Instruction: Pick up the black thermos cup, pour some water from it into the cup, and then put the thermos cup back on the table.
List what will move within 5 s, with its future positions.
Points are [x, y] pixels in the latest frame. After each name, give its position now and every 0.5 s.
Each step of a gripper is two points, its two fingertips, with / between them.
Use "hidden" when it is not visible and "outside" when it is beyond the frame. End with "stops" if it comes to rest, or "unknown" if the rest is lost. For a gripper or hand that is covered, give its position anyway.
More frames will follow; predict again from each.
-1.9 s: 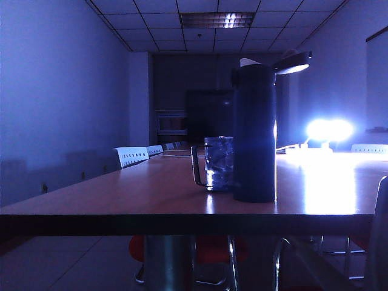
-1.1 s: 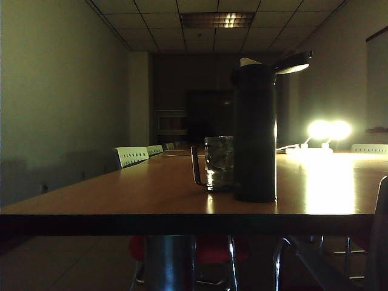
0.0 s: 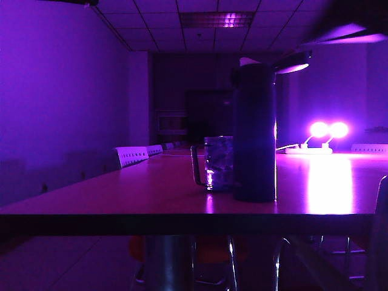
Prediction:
black thermos cup: [256, 130] [256, 130] [256, 130] [256, 130] [256, 130] [260, 130] [276, 122] [280, 119] [280, 126] [284, 126] [286, 125]
robot's left gripper: [98, 2]/[98, 2] [98, 1]/[98, 1] [100, 1]/[100, 1] [100, 3]/[100, 3] [100, 4]/[100, 4] [99, 8]/[99, 8] outside outside outside stops
robot's right gripper: [304, 28]/[307, 29] [231, 65]/[281, 81] [226, 103]/[275, 114] [225, 113]/[270, 124] [220, 130]/[263, 139] [232, 132]/[265, 136] [268, 132]/[300, 127] [256, 121]/[282, 108] [266, 138]/[285, 118] [272, 141]/[284, 117] [277, 141]/[288, 116]

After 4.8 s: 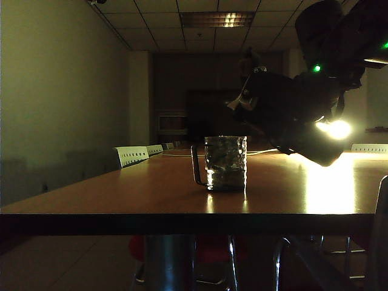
black thermos cup: [285, 126] [287, 124] [289, 123] [288, 121] [288, 119] [287, 115] [287, 114] [287, 113] [287, 113] [286, 114] [286, 119]
robot's left gripper: [107, 1]/[107, 1] [107, 1]/[107, 1] [107, 1]/[107, 1] [109, 7]/[109, 7] stops
robot's right gripper: [273, 141]/[286, 117] [279, 142]/[288, 115] [280, 142]/[284, 115] [281, 141]/[282, 113] [281, 138]/[281, 110] [281, 134]/[280, 105] [281, 131]/[279, 103] [281, 130]/[279, 102] [281, 130]/[279, 102] [280, 133]/[277, 104] [276, 133]/[283, 106]

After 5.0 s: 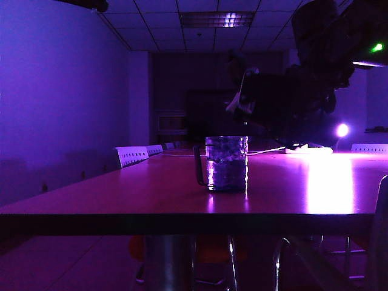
black thermos cup: [286, 119] [289, 107] [298, 84] [315, 76] [310, 101] [306, 118] [306, 129] [305, 132] stops
robot's left gripper: [108, 9]/[108, 9] [109, 8]/[109, 8] [109, 8]/[109, 8] [109, 7]/[109, 7] [109, 7]/[109, 7] [109, 8]/[109, 8] [109, 7]/[109, 7] [109, 8]/[109, 8] [109, 7]/[109, 7] [111, 6]/[111, 6] outside
robot's right gripper: [277, 133]/[283, 106] [272, 124]/[289, 101] [278, 84]/[304, 77] [297, 76]/[322, 78] [291, 92]/[316, 96] [288, 125]/[313, 128] [287, 134]/[312, 136] [280, 117]/[312, 120] [288, 101]/[322, 105] [293, 123]/[329, 128] [319, 107]/[350, 113]

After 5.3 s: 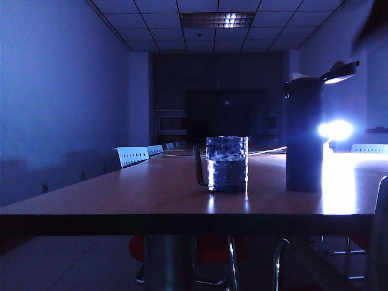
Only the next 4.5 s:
robot's left gripper: outside outside [73, 27]/[73, 27] [31, 36]/[31, 36] outside outside outside stops
robot's right gripper: [348, 55]/[351, 56] outside outside outside outside outside outside outside outside outside

